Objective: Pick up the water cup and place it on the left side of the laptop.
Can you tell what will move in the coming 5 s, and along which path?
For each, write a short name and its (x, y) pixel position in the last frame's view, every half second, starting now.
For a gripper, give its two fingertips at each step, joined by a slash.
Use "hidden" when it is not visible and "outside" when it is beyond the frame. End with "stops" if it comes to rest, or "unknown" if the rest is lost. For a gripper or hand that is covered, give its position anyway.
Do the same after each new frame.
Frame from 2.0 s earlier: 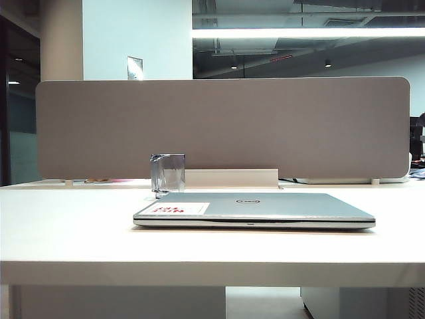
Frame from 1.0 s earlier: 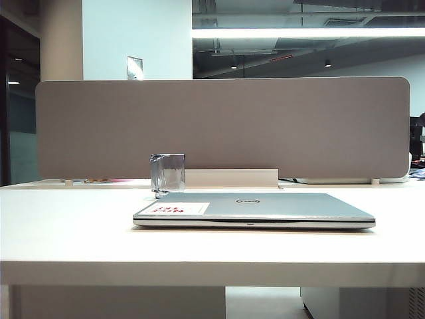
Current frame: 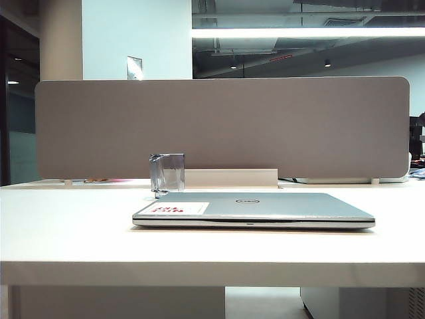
robot's left gripper: outside outside (57, 44)/(59, 44) (117, 95)/(119, 95) (148, 140)/(149, 139) (149, 145)/(162, 145) (147, 162)/(164, 164) (147, 169)/(164, 171) (131, 167)/(149, 170) (138, 181)/(155, 182) (146, 165)/(162, 165)

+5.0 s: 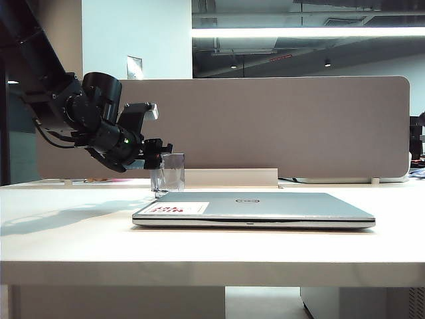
robot's left gripper: (146, 165)/(162, 166) (136, 165)/(153, 167) (119, 157)/(137, 159) (124, 158)/(140, 160) (133, 163)/(138, 163) (136, 163)/(137, 163) (122, 162)/(133, 162) (132, 159)/(142, 160) (142, 166)/(151, 166) (146, 166)/(155, 167) (156, 169)/(158, 169)

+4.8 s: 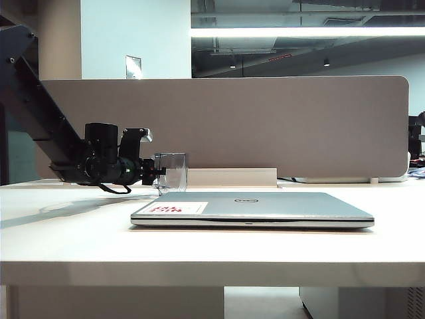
clear glass cup with handle: (171, 174) (178, 173) (163, 135) (144, 91) (123, 89) (112, 121) (111, 152) (112, 170) (116, 184) (119, 185) (121, 185)
robot's left gripper: (153, 171)/(159, 172) (157, 168)/(158, 168) (150, 147)/(151, 147) (124, 90)/(125, 90) (100, 104)/(101, 104) (84, 125)/(86, 125) (80, 148)/(82, 149) (85, 171)/(87, 171) (88, 185)/(90, 185) (90, 186)/(94, 186) (94, 189)/(97, 189)

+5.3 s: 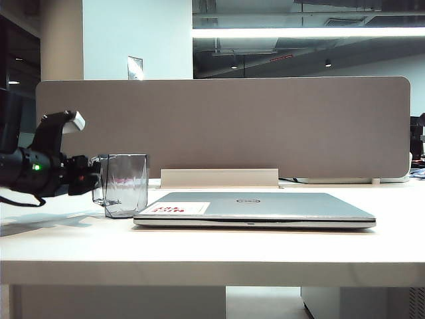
robot's left gripper: (90, 186)/(102, 186) (84, 189)/(96, 187) (66, 154)/(72, 152) (36, 122)/(39, 121) outside outside outside outside outside outside outside

